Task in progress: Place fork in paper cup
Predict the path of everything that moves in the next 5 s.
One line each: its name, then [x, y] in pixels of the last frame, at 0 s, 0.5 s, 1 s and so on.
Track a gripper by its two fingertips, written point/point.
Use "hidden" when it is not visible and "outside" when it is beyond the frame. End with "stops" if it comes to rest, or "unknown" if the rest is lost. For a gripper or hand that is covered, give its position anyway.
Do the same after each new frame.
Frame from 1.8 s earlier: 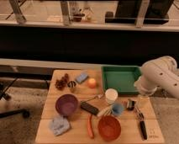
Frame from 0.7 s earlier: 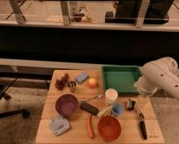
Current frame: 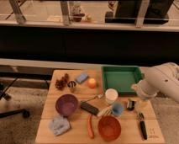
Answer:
robot's right gripper: [138, 109]/[132, 87] [133, 110]/[127, 89] [128, 112]/[121, 91] [123, 113]/[116, 91] [115, 112]/[108, 91] [108, 111]/[101, 91] [102, 110]/[95, 90] [100, 110]/[93, 91] [99, 107]/[91, 89] [97, 105]/[89, 88] [96, 102]/[88, 87]

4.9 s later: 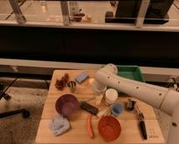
robot's right gripper: [96, 103]/[88, 87] [97, 102]/[88, 87] [97, 104]/[89, 89] [96, 105]/[88, 90] [92, 103]/[87, 95] [90, 99]/[89, 98] [90, 99]/[89, 98] [92, 102]/[87, 94] [94, 105]/[86, 91] stops

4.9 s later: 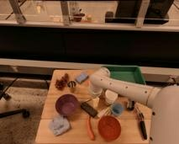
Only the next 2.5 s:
robot's right gripper: [93, 106]/[86, 91] [92, 104]/[87, 94] [90, 99]/[89, 98] [90, 99]/[89, 99] [90, 99]/[89, 98] [89, 98]/[89, 97]

